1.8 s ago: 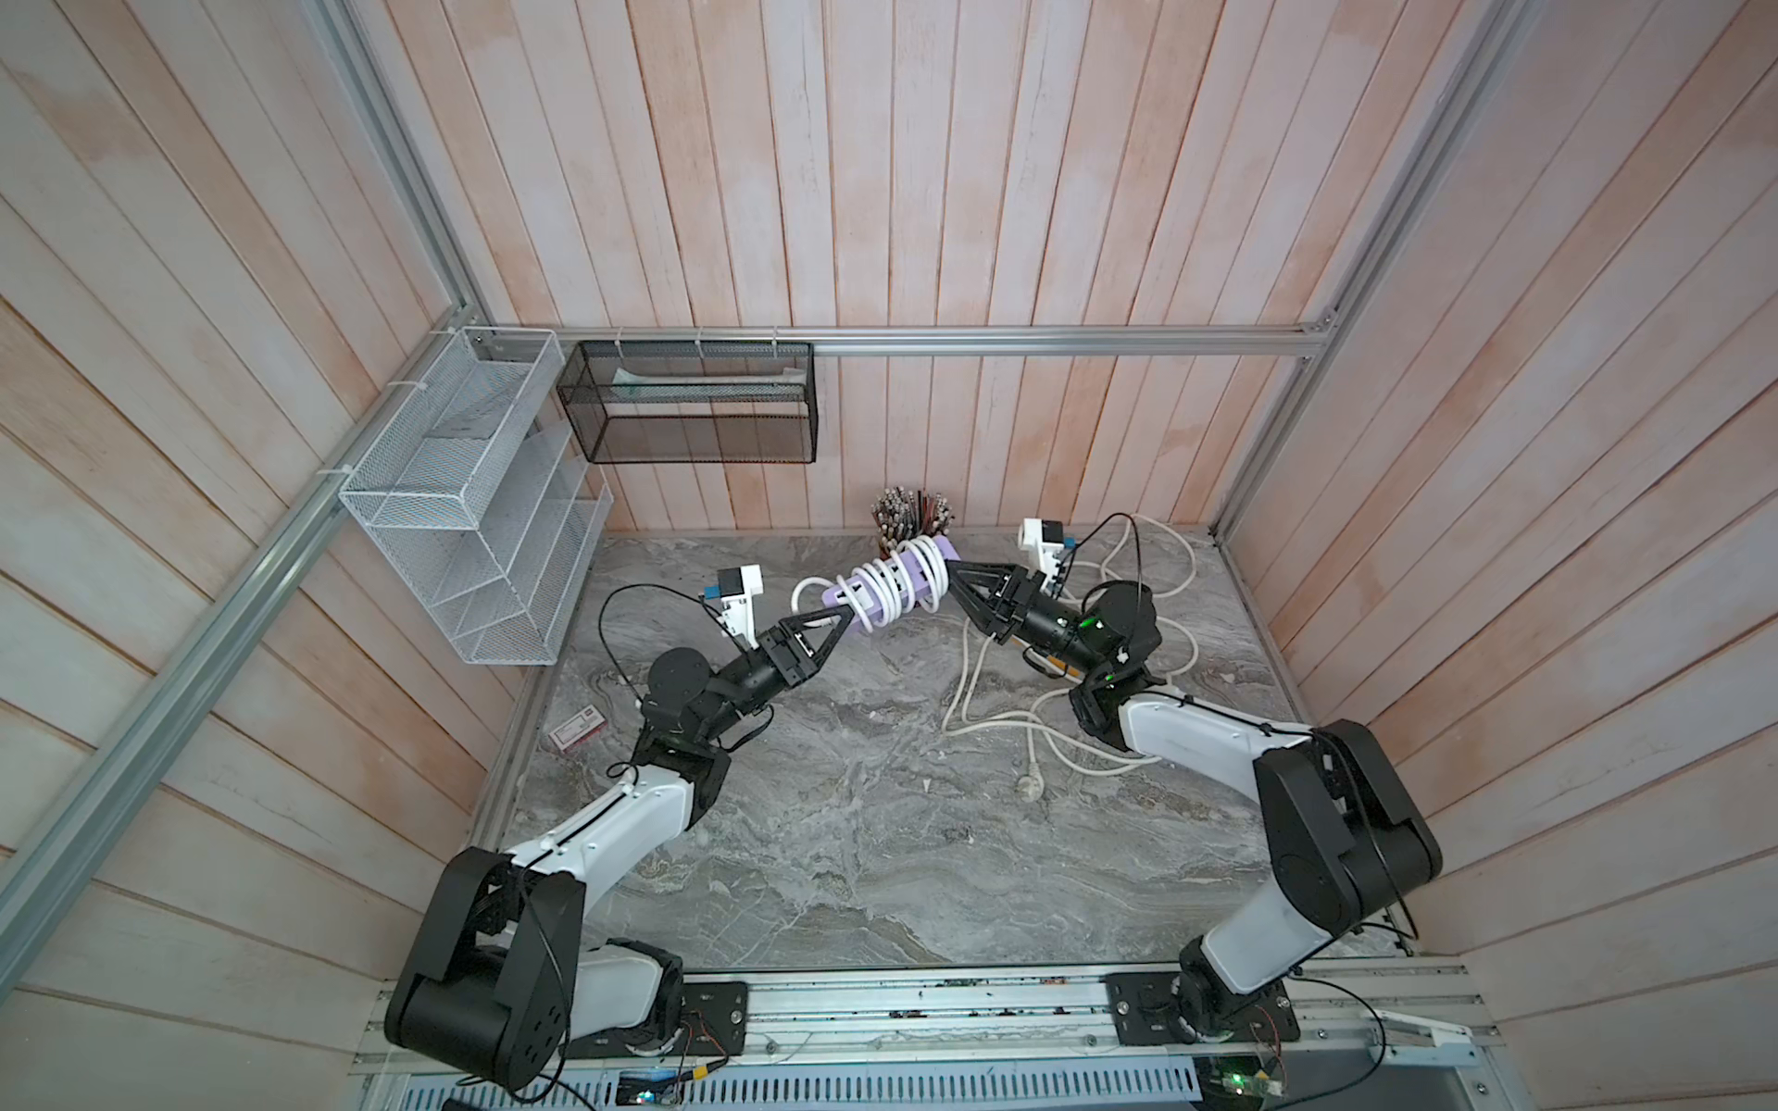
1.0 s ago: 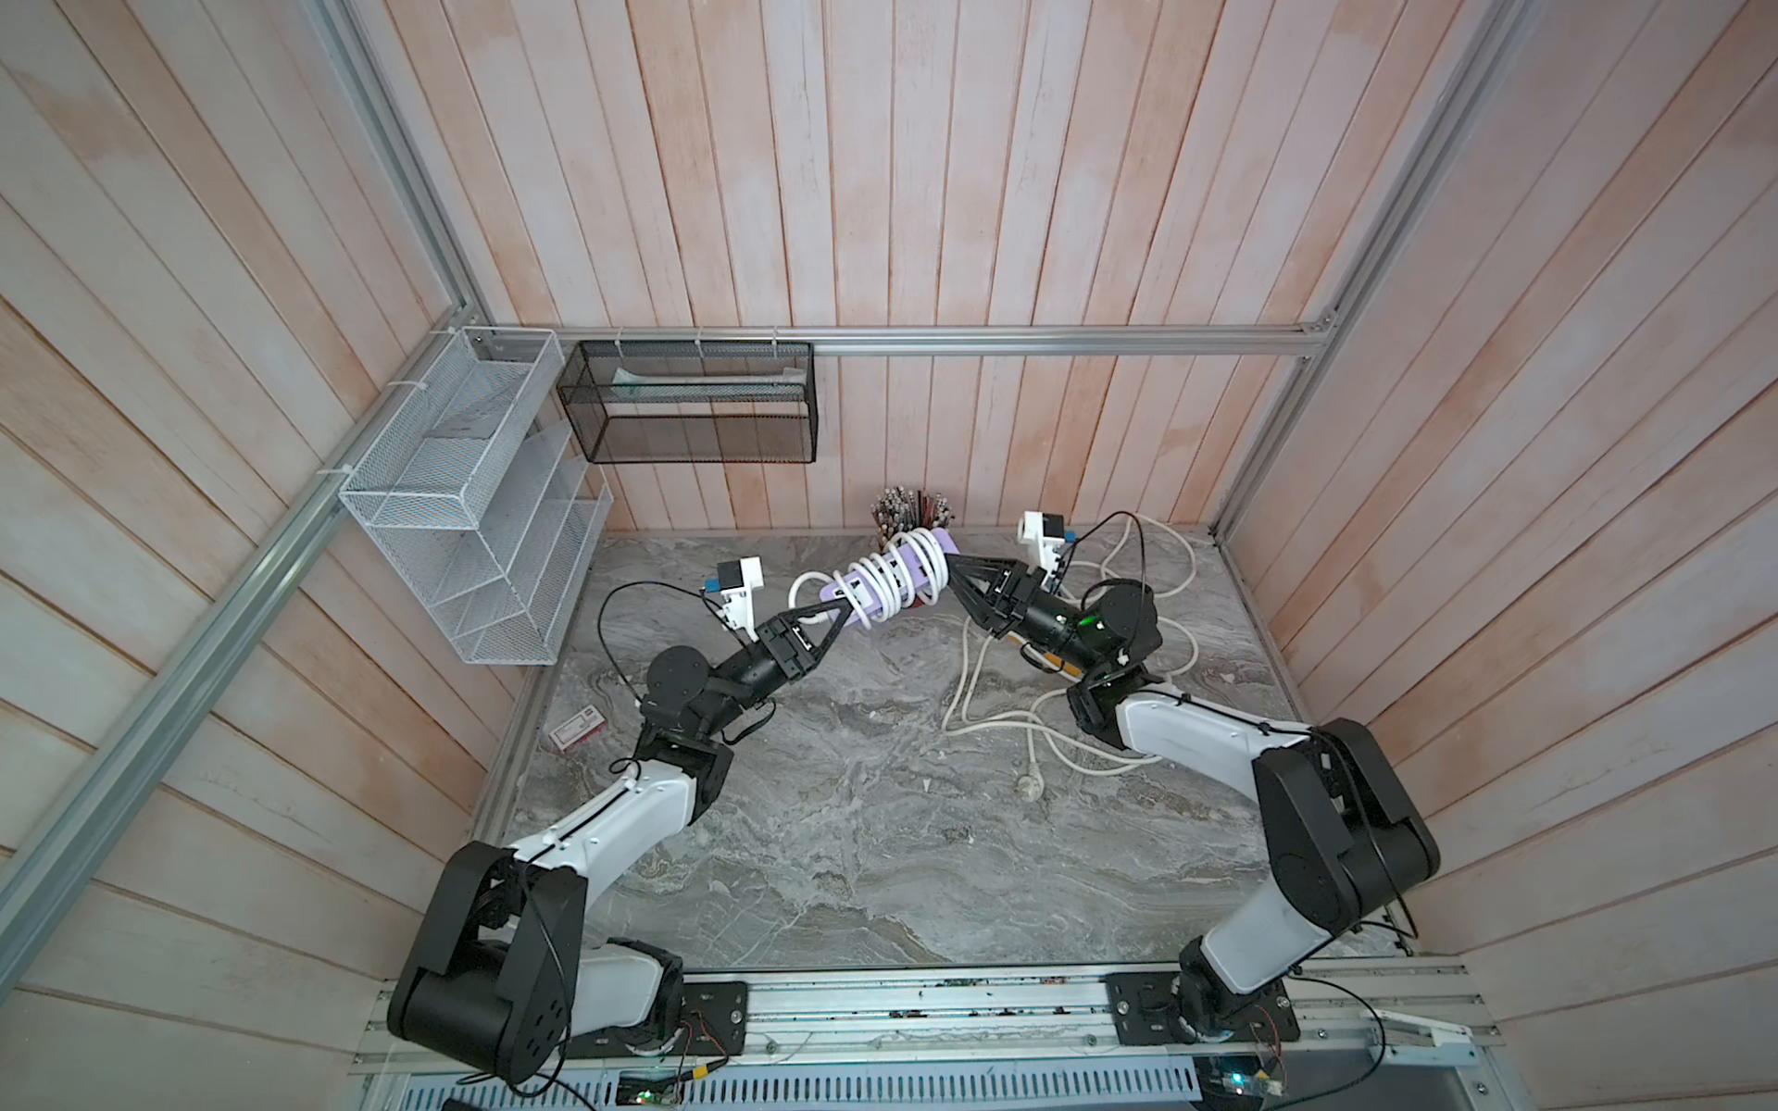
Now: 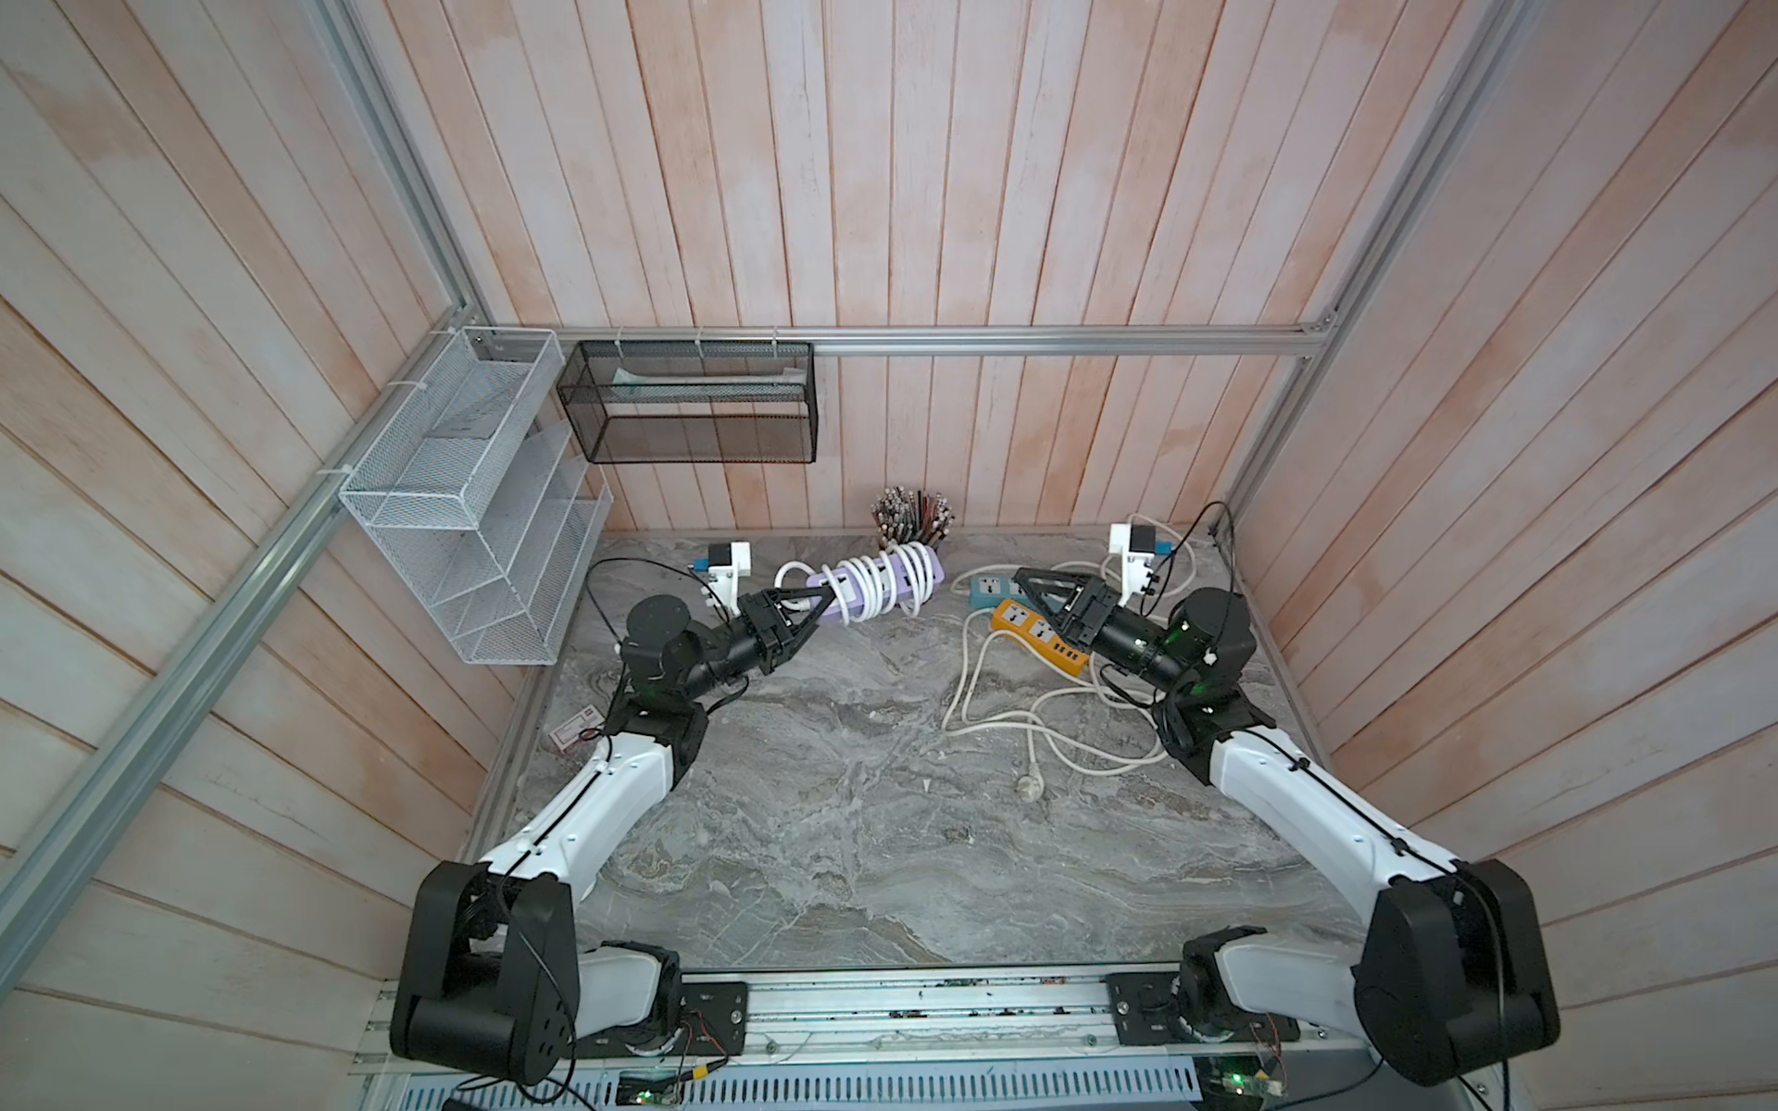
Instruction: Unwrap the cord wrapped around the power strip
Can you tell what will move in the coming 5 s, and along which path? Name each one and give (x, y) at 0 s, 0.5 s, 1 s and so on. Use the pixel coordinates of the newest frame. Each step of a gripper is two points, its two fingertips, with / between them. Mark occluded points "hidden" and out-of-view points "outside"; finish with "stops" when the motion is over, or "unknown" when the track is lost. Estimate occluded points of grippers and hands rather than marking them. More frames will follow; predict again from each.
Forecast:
purple power strip: (878, 583) (891, 578) (907, 584) (917, 588) (922, 591) (922, 592) (922, 592) (922, 593) (921, 601) stops
white cord: (872, 580) (885, 575) (899, 581) (909, 587) (913, 591) (914, 592) (914, 592) (915, 593) (917, 600) stops
robot's left gripper: (830, 603)/(833, 594) (842, 596)/(841, 583) (853, 599)/(850, 585) (867, 606)/(865, 593) (867, 606)/(864, 593) (868, 608)/(865, 595) (869, 608)/(866, 594) (869, 608)/(866, 594) (869, 622)/(866, 609) stops
robot's right gripper: (1018, 573)/(1027, 588) (1014, 618)/(1053, 611) (969, 663)/(1016, 624) (942, 616)/(987, 576) (944, 602)/(985, 567) (942, 596)/(976, 566) (942, 584)/(964, 566) (950, 581)/(969, 566) (983, 575)/(1003, 561) (980, 555)/(1002, 538) (978, 588)/(1001, 568)

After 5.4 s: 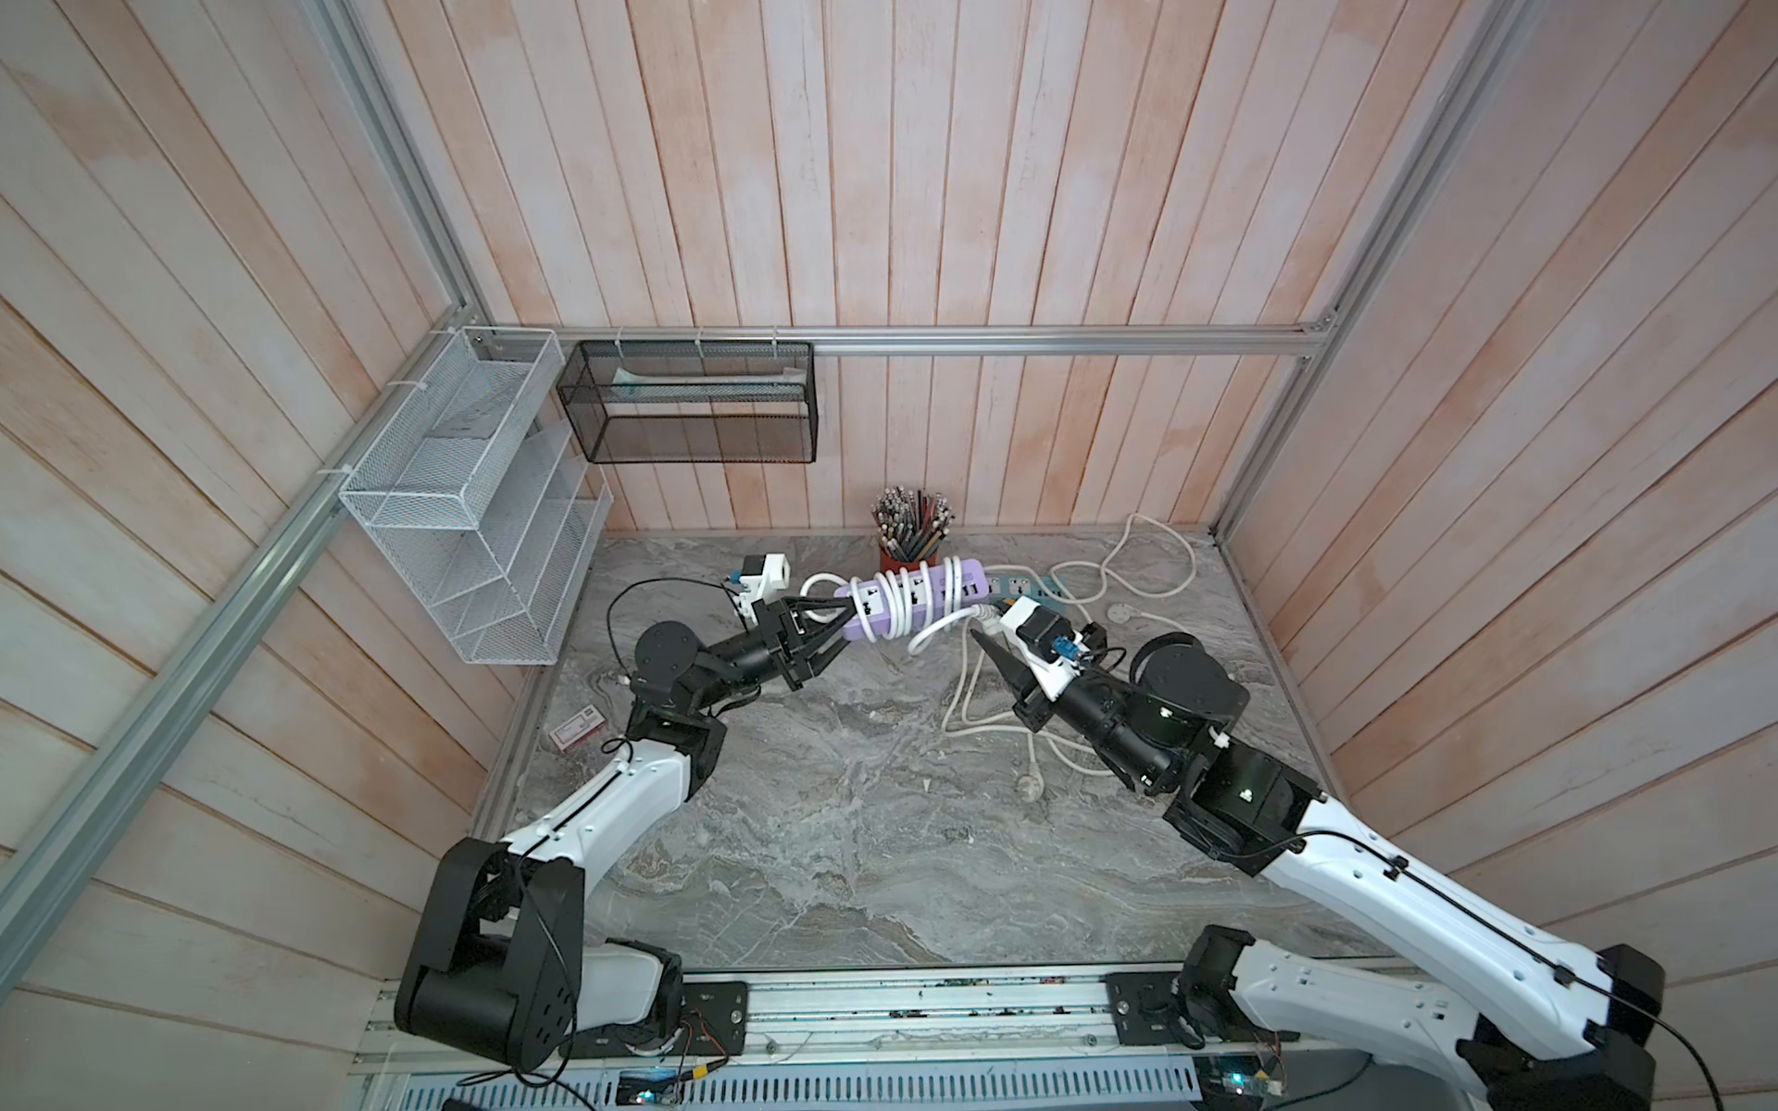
purple power strip: (911, 600) (907, 592) (903, 584) (904, 598) (906, 613) (906, 614) (887, 596) (847, 566) (806, 536) (783, 529) (768, 535)
white cord: (906, 603) (900, 599) (895, 595) (910, 589) (927, 584) (937, 581) (960, 640) (938, 635) (912, 625) (917, 624) (958, 606)
robot's left gripper: (862, 617)/(858, 605) (857, 611)/(853, 599) (854, 606)/(849, 593) (851, 612)/(845, 600) (853, 633)/(848, 621) (854, 634)/(849, 622) (841, 618)/(834, 607) (826, 593)/(818, 581) (769, 566)/(760, 556) (743, 566)/(733, 556) (728, 571)/(718, 561)
robot's right gripper: (974, 630)/(995, 607) (936, 704)/(952, 682) (929, 704)/(945, 687) (961, 660)/(978, 652) (964, 540)/(982, 533) (963, 539)/(982, 528) (975, 595)/(994, 580) (964, 676)/(980, 660) (1015, 667)/(1036, 660) (1100, 646)/(1124, 647) (1203, 588)/(1227, 597)

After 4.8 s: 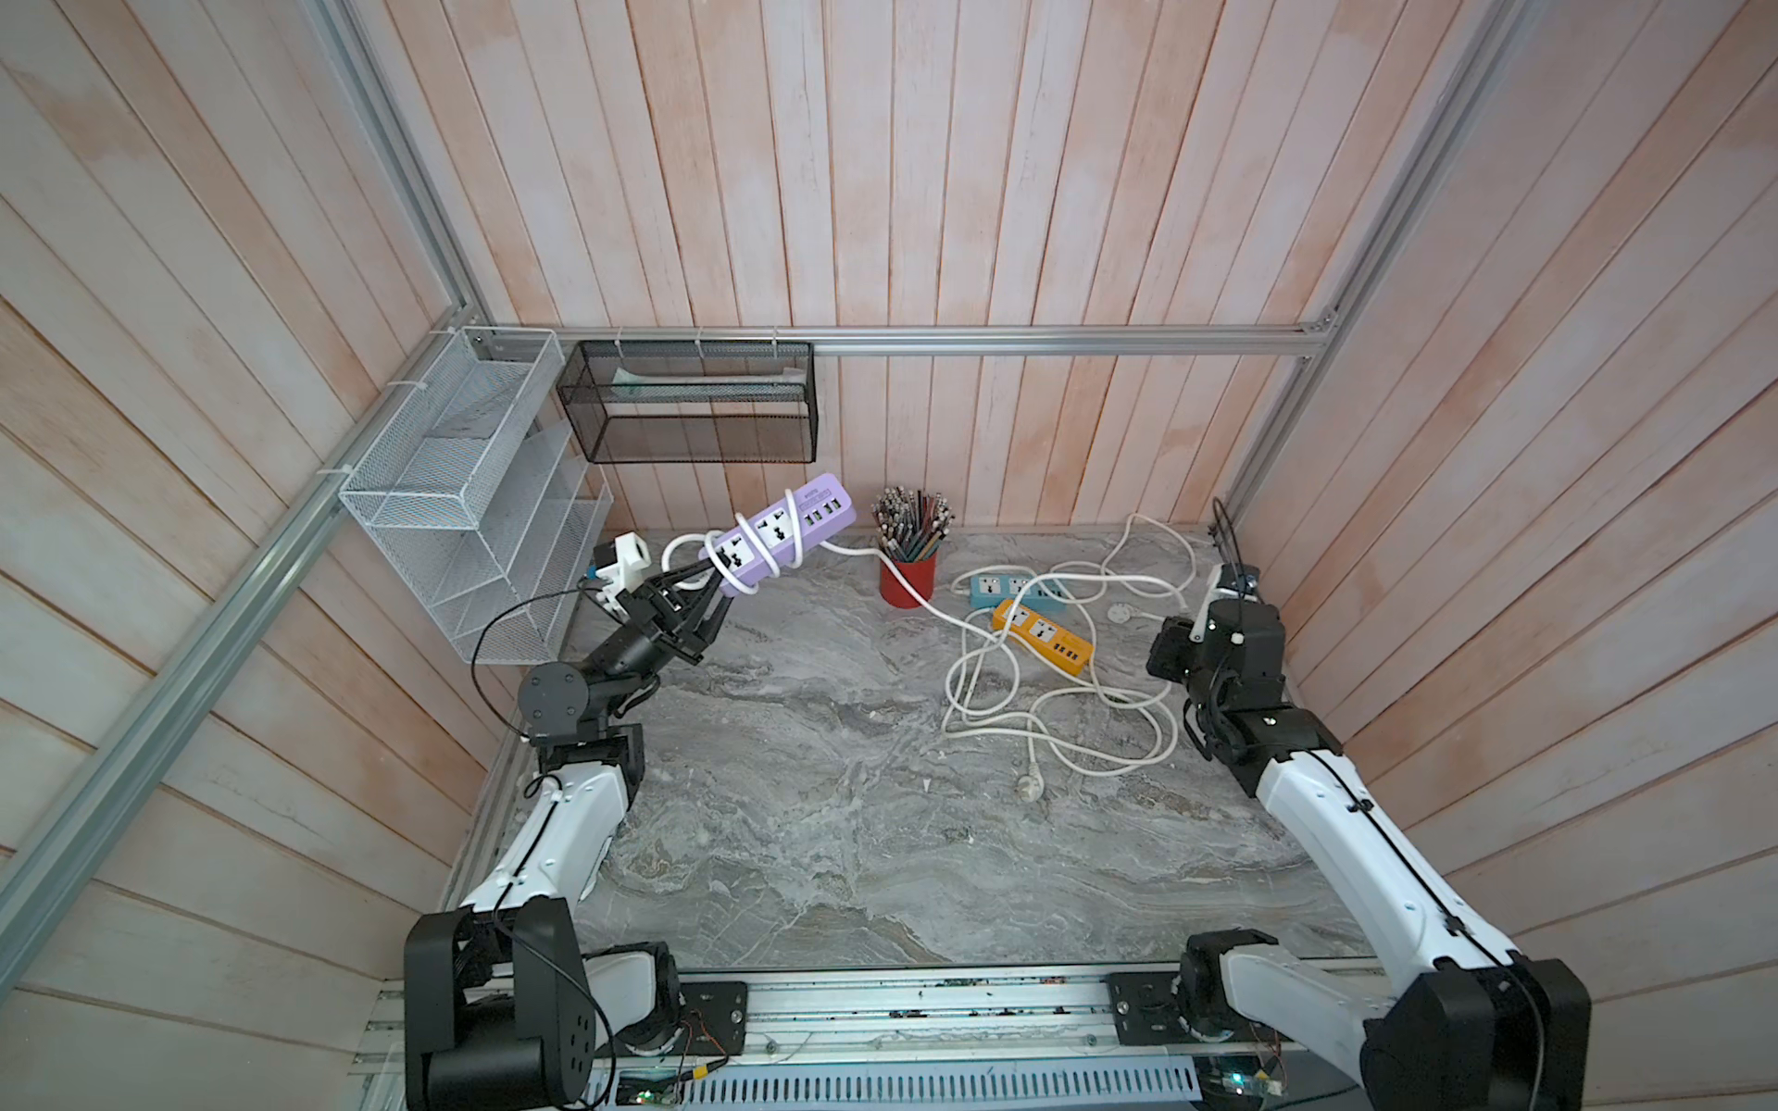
purple power strip: (778, 536) (747, 533) (736, 533) (716, 529) (692, 521) (698, 521) (748, 526) (792, 524) (829, 529) stops
white cord: (950, 611) (972, 597) (911, 604) (841, 609) (793, 610) (771, 611) (785, 610) (793, 609) stops
robot's left gripper: (736, 570)/(726, 560) (709, 572)/(698, 562) (697, 572)/(686, 563) (641, 556)/(633, 547) (641, 557)/(633, 548) (646, 561)/(638, 551) (715, 561)/(708, 550) (745, 555)/(737, 545) (780, 563)/(772, 552) (789, 562)/(781, 552) (795, 571)/(785, 561)
robot's right gripper: (1168, 622)/(1192, 629) (1297, 611)/(1317, 628) (1252, 619)/(1273, 634) (1030, 656)/(1050, 658) (966, 654)/(1024, 652) (978, 607)/(1043, 592) (953, 616)/(1012, 588) (879, 649)/(928, 601) (802, 592)/(847, 549) (793, 569)/(820, 543) (801, 556)/(804, 554)

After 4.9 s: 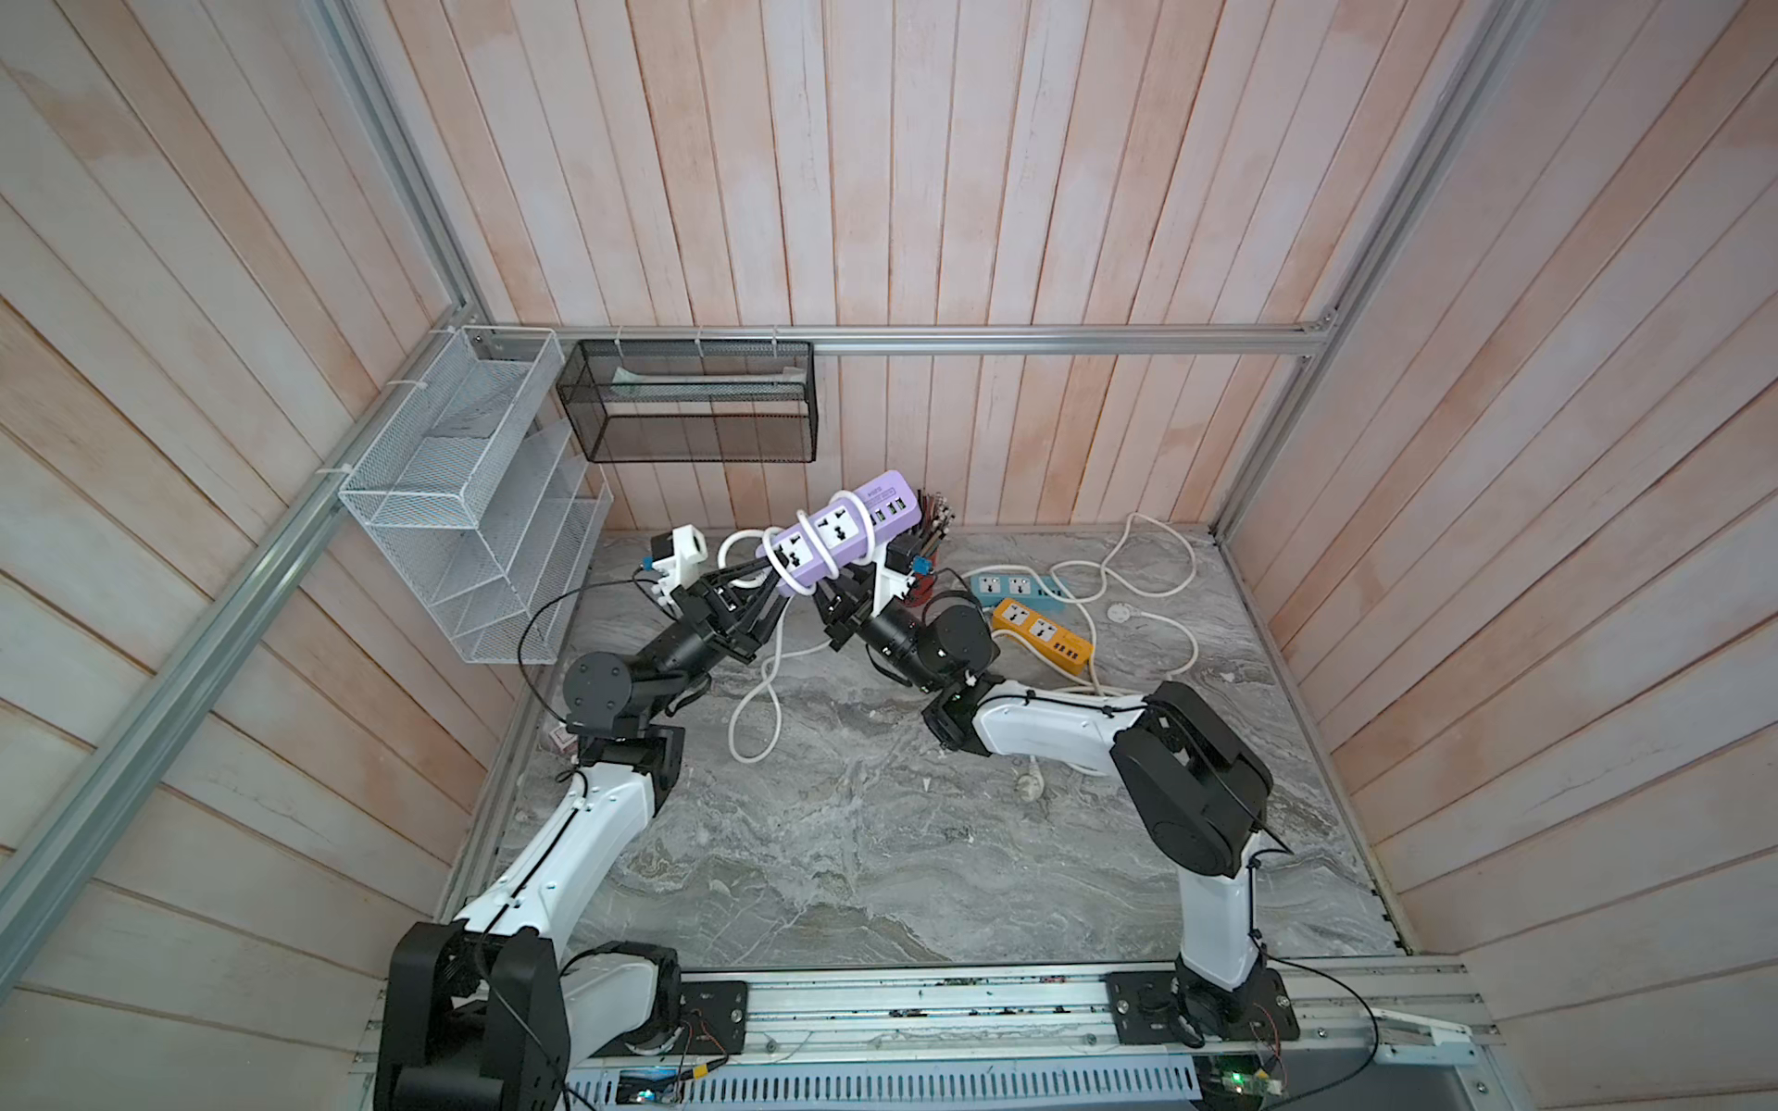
purple power strip: (842, 531) (845, 542) (852, 592) (851, 607) (838, 570) (838, 585) (840, 610) (829, 576) (820, 551) (819, 571) (824, 602)
white cord: (803, 617) (808, 622) (840, 638) (852, 646) (835, 643) (842, 626) (854, 618) (848, 659) (845, 664) (842, 640) (864, 608)
robot's left gripper: (794, 569)/(785, 559) (797, 576)/(789, 566) (814, 622)/(809, 611) (802, 626)/(798, 614) (789, 579)/(783, 569) (792, 616)/(786, 607) (796, 637)/(792, 627) (786, 606)/(782, 596) (779, 581)/(774, 571) (773, 600)/(766, 592) (783, 647)/(778, 637)
robot's right gripper: (797, 560)/(805, 552) (845, 567)/(848, 565) (937, 543)/(941, 541) (910, 599)/(913, 595) (883, 659)/(886, 656) (908, 566)/(911, 564) (923, 494)/(925, 492) (922, 605)/(924, 602) (905, 658)/(907, 655) (893, 593)/(895, 592) (907, 468)/(909, 467)

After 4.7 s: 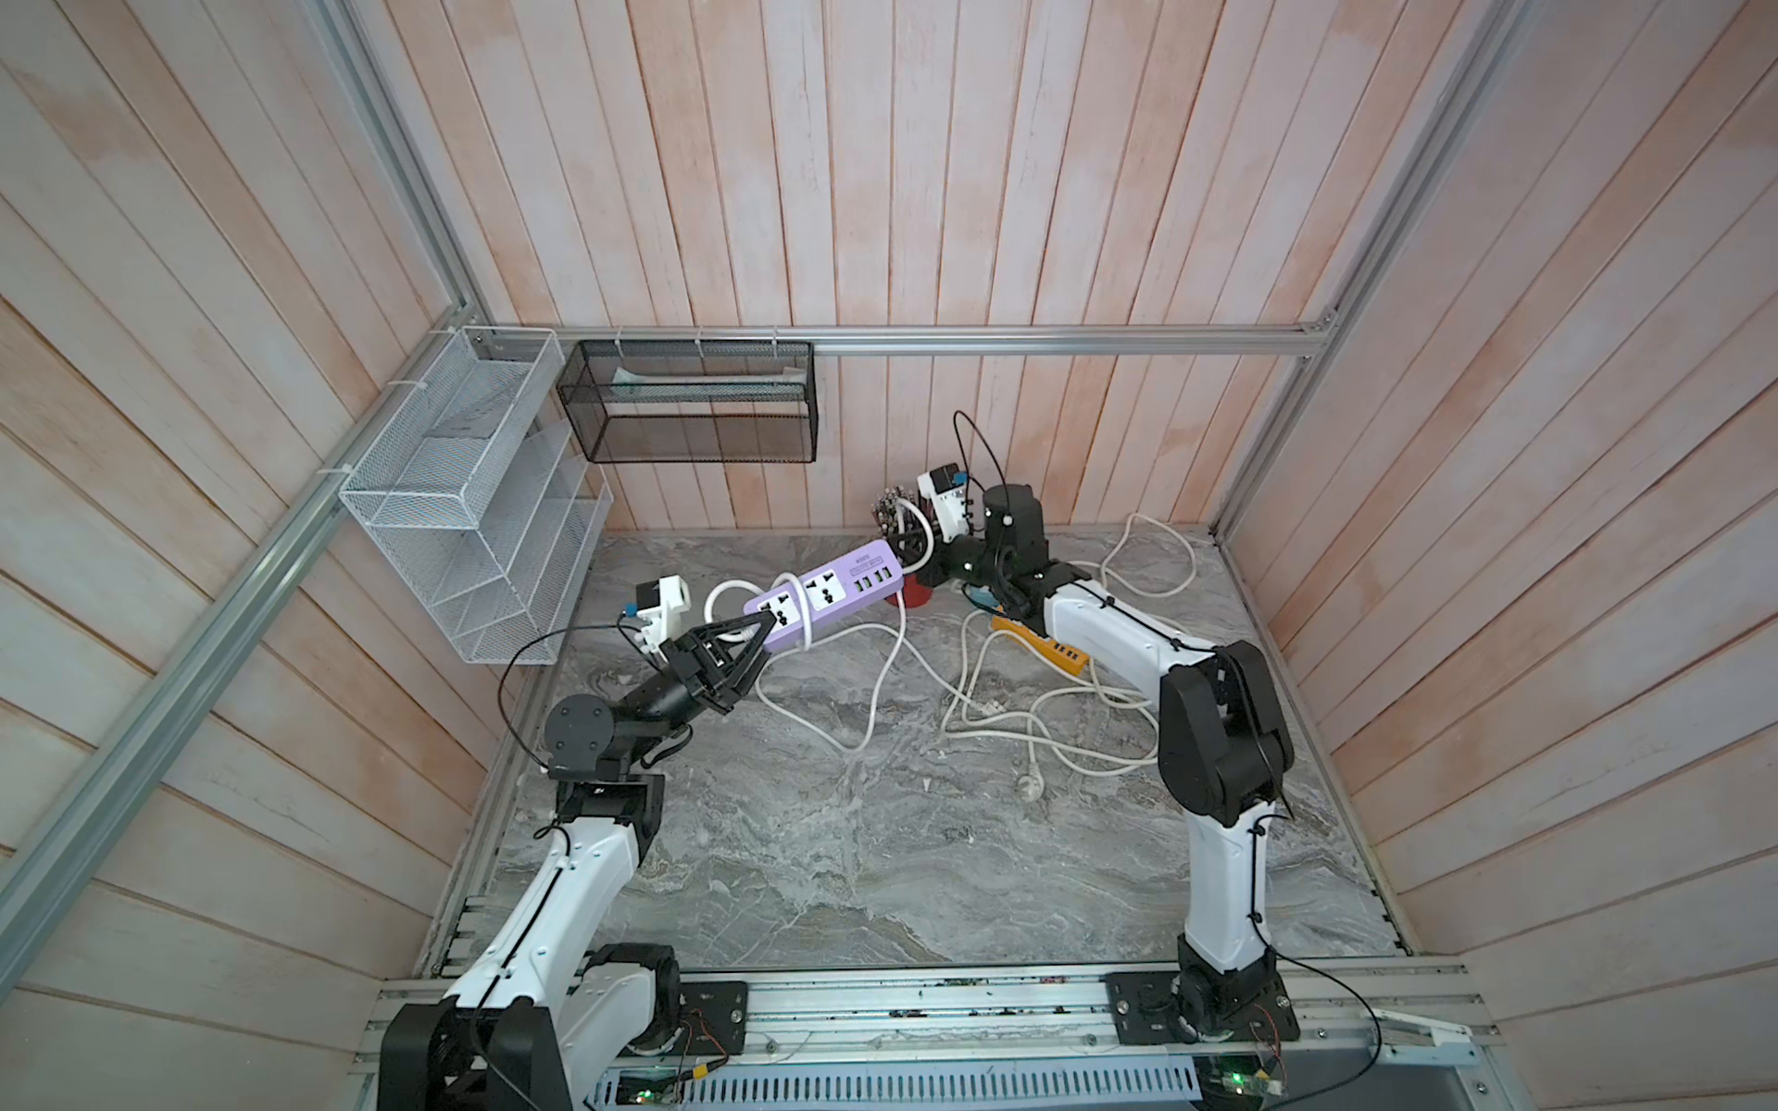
purple power strip: (822, 594) (826, 607) (824, 604) (816, 583) (814, 577) (814, 590) (818, 619) (794, 569) (779, 532) (780, 535) (798, 555)
white cord: (847, 622) (875, 598) (894, 591) (897, 609) (892, 612) (886, 596) (910, 552) (902, 599) (865, 638) stops
robot's left gripper: (778, 625)/(773, 617) (786, 647)/(782, 636) (782, 625)/(778, 615) (776, 609)/(772, 599) (772, 605)/(767, 596) (770, 617)/(765, 609) (777, 648)/(774, 638) (759, 614)/(755, 604) (741, 560)/(735, 551) (739, 573)/(733, 564) (743, 582)/(737, 572)
robot's right gripper: (888, 542)/(890, 541) (930, 439)/(933, 437) (941, 526)/(944, 524) (989, 508)/(992, 506) (986, 520)/(989, 518) (955, 483)/(958, 481) (975, 356)/(979, 354) (1034, 464)/(1037, 463) (955, 614)/(958, 613) (936, 620)/(987, 614) (987, 562)/(1023, 564)

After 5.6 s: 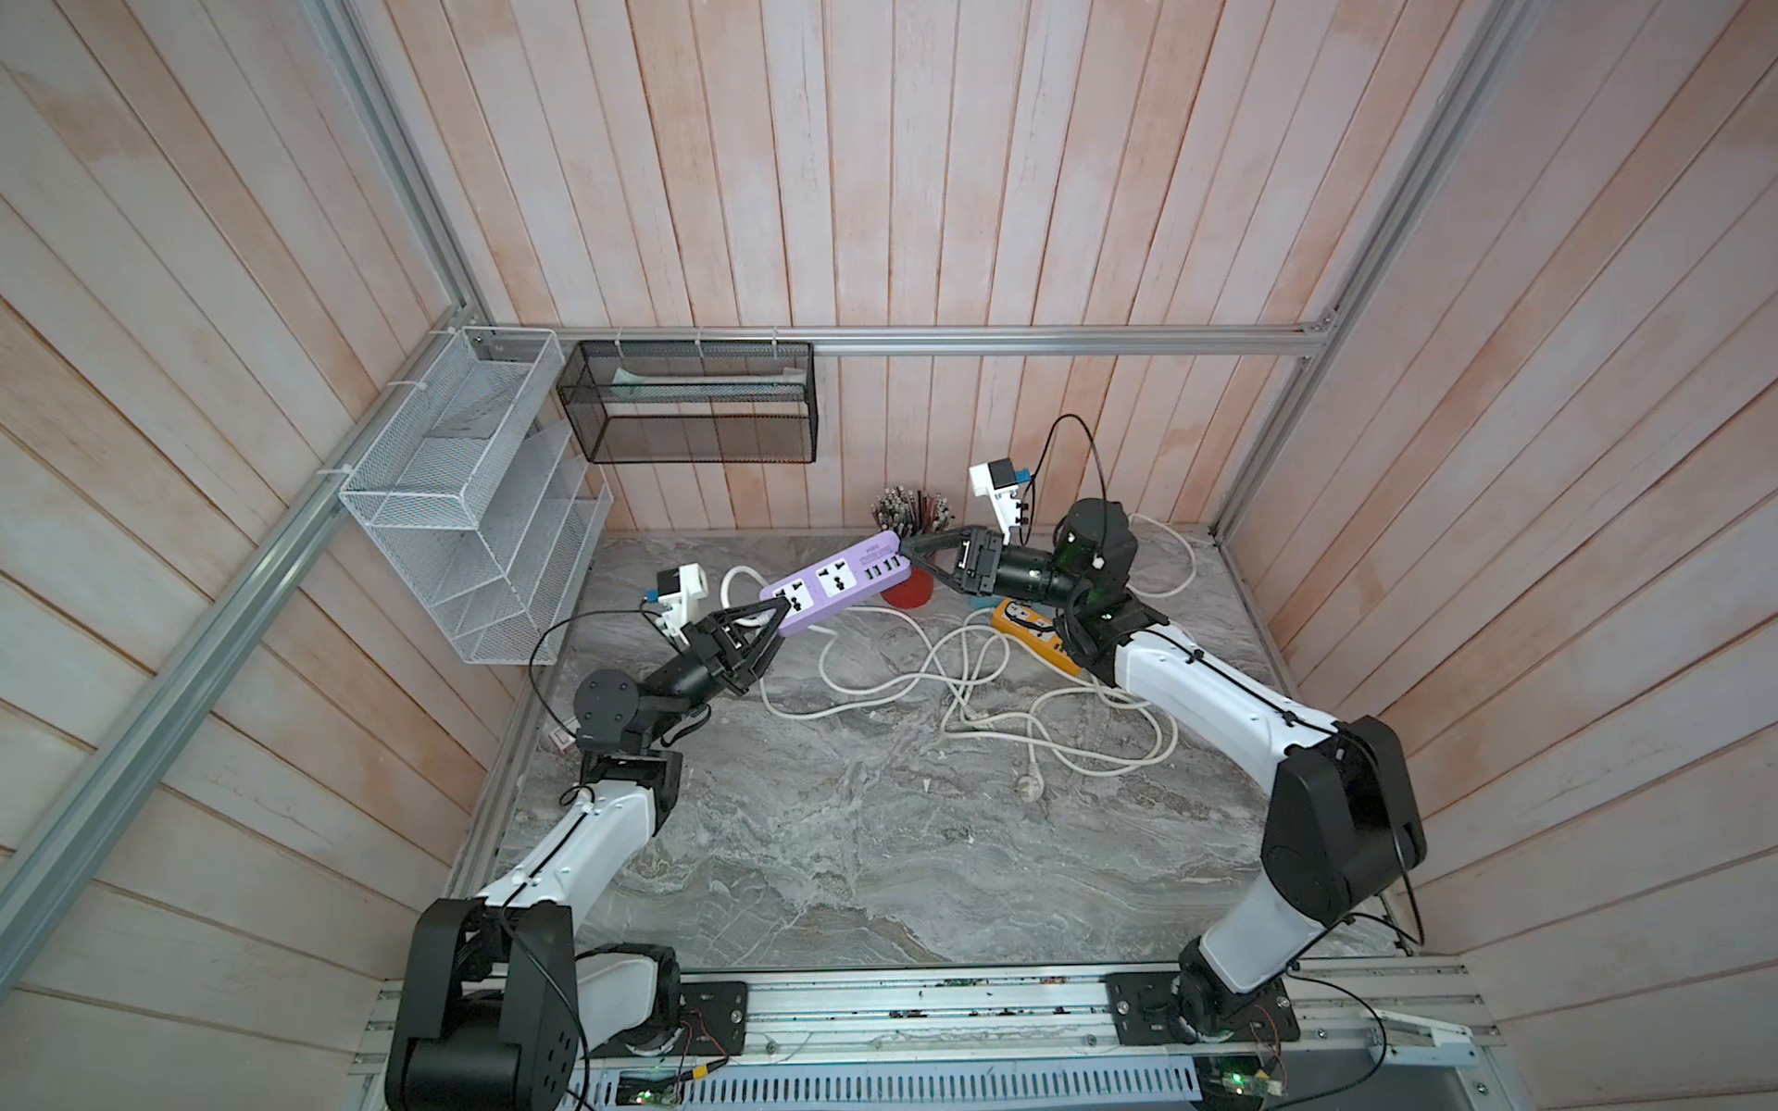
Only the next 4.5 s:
purple power strip: (834, 583) (834, 585) (834, 586) (860, 607) (873, 669) (854, 757) (830, 752) stops
white cord: (875, 650) (875, 651) (875, 653) (872, 656) (864, 665) (851, 678) stops
robot's left gripper: (792, 611)/(786, 602) (793, 619)/(788, 610) (793, 617)/(789, 610) (773, 627)/(769, 599) (719, 620)/(730, 591) (718, 621)/(729, 592) (713, 621)/(725, 591) (711, 619)/(723, 590) (711, 620)/(723, 590) (680, 608)/(710, 584)
robot's right gripper: (901, 547)/(907, 554) (873, 556)/(875, 564) (874, 559)/(875, 565) (904, 563)/(906, 568) (916, 649)/(921, 654) (876, 735)/(885, 738) (843, 719)/(852, 721) (850, 729)/(875, 731) (860, 728)/(906, 721) (913, 634)/(965, 623)

